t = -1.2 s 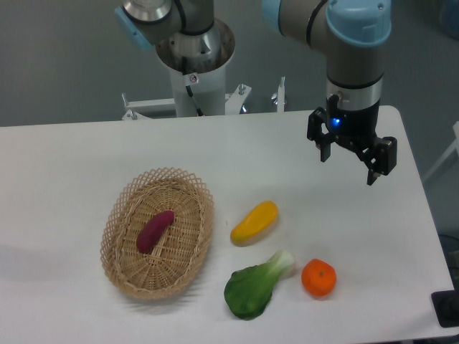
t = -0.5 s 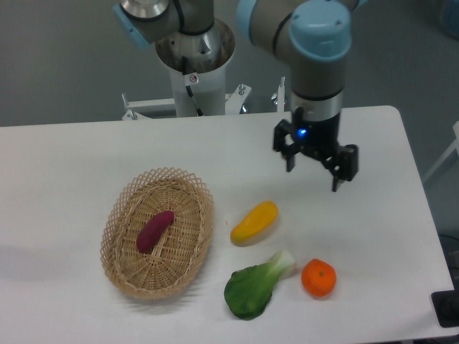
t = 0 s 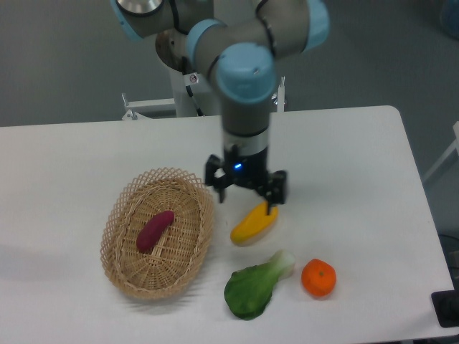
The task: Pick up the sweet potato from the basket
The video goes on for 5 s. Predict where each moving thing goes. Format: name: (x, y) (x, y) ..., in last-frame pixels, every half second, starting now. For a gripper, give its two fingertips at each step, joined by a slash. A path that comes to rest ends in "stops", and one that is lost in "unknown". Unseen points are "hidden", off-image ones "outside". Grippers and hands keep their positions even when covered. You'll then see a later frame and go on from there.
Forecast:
purple sweet potato: (155, 231) (155, 231) (155, 231) (155, 231) (155, 231) (155, 231) (155, 231) (155, 231) (180, 236) (231, 231) (312, 198)
gripper: (269, 211)/(225, 201) (201, 228)/(165, 211) (171, 238)/(139, 220) (165, 236)/(134, 217) (166, 240)/(135, 221) (168, 239)/(141, 223) (162, 237)/(147, 229) (160, 237)/(149, 231) (165, 238)/(155, 233) (236, 245)/(223, 241) (323, 197)/(309, 192)

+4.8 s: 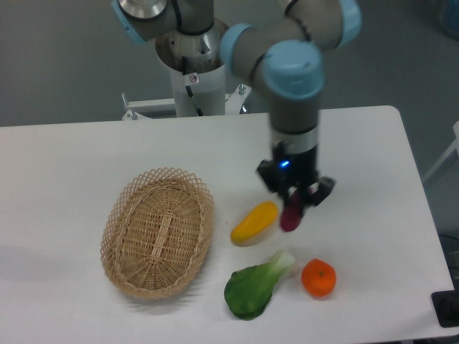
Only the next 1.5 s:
purple sweet potato: (293, 211) (350, 173) (354, 168) (354, 168)
gripper: (299, 215)/(286, 210) (361, 174)/(348, 169) (364, 171)/(350, 165) (364, 171)/(350, 166)

